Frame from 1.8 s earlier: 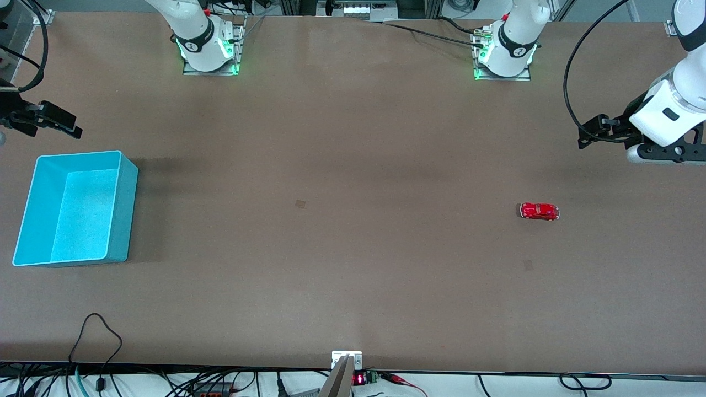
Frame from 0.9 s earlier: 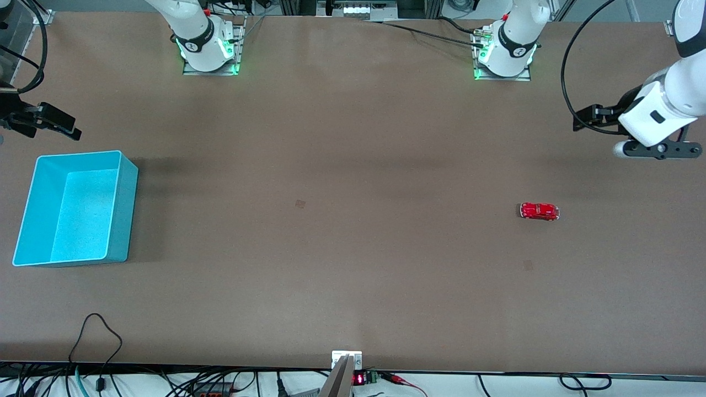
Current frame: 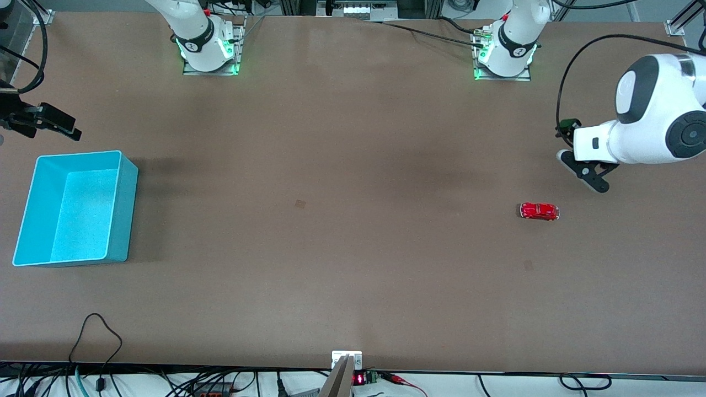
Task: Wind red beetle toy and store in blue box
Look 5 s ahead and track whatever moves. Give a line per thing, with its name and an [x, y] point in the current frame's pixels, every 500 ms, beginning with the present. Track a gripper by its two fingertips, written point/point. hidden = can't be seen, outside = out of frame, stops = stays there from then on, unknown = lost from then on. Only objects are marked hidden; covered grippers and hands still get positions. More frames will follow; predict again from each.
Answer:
red beetle toy car: [539, 212] [539, 212] [539, 212] [539, 212] [539, 212] [543, 212] [560, 211] [578, 211] [582, 211] [522, 209] [394, 206]
robot's left gripper: [560, 134]/[585, 155] [553, 177]/[571, 204] [538, 193]/[547, 220] [545, 199]/[549, 218] [543, 204]/[546, 216] [543, 204]/[546, 216] [559, 204]/[563, 215] [584, 203]/[587, 214] [590, 202]/[594, 214] [608, 190]/[615, 219] [618, 167]/[631, 197]
robot's right gripper: [36, 134]/[78, 137] [36, 135]/[78, 137] [37, 135]/[78, 138] [37, 137]/[79, 140] [39, 138]/[80, 141] [44, 140]/[85, 142] [45, 142]/[86, 145] [51, 145]/[91, 147] [52, 148]/[93, 150] [52, 150]/[93, 151] [55, 155]/[95, 157]

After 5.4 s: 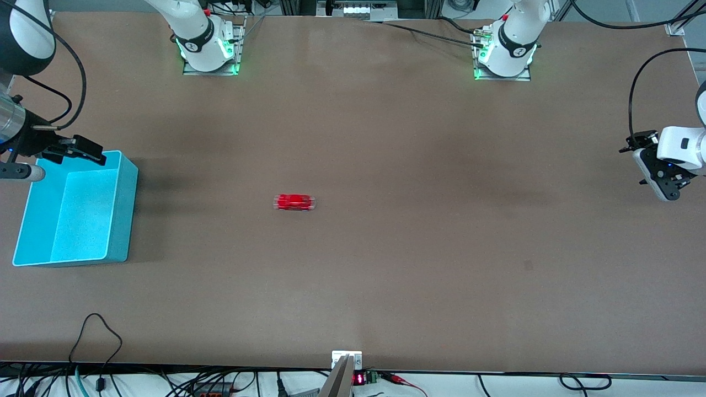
red beetle toy car: [295, 203] [233, 200] [171, 198] [154, 197] stops
robot's left gripper: [622, 150]/[640, 179] [604, 136]/[628, 162] [589, 133]/[620, 155] [576, 135]/[614, 151] [564, 147]/[604, 159] [578, 155]/[620, 158] [573, 153]/[615, 157] stops
robot's right gripper: [64, 160]/[103, 162] [75, 169]/[114, 170] [81, 172]/[120, 172] [95, 177]/[134, 175] [98, 207]/[133, 198] [123, 215]/[147, 194] [151, 220]/[159, 192] [158, 212]/[160, 184] [149, 210]/[152, 183] [154, 210]/[156, 183] [157, 207]/[159, 193]

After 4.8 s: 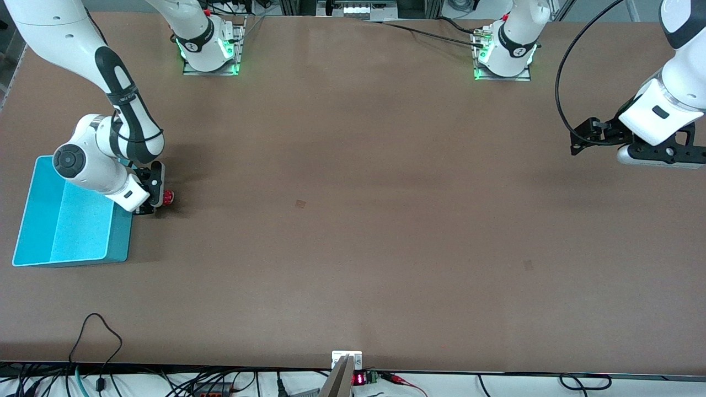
red beetle toy car: [154, 197] [157, 210] [144, 216] [113, 212] [82, 209] [87, 214] [96, 211] stops
robot's right gripper: [156, 207]/[157, 190] [164, 217]/[167, 203] [131, 227]/[143, 214] [89, 219]/[107, 211] [72, 212]/[89, 210] [81, 217]/[96, 216] [90, 213]/[105, 213] [79, 212]/[107, 212] [44, 221]/[76, 219] [60, 209]/[96, 205] [62, 156]/[97, 160]

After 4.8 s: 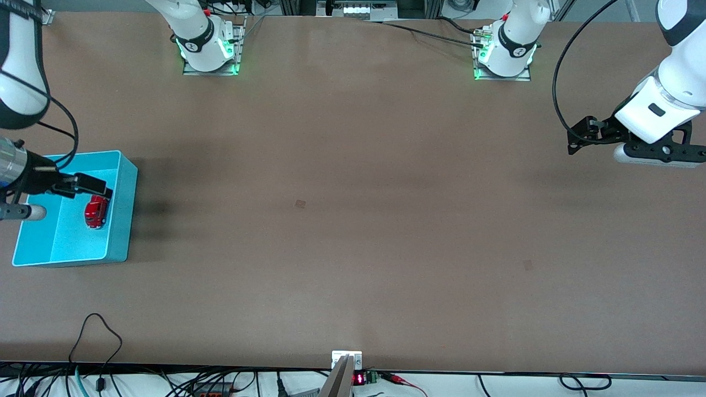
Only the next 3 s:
robot's right gripper: [75, 191]/[109, 192] [36, 134]/[76, 139] [48, 133]/[88, 136] [38, 132]/[79, 134] [34, 133]/[75, 136] [44, 137]/[86, 139] [43, 133]/[85, 134]

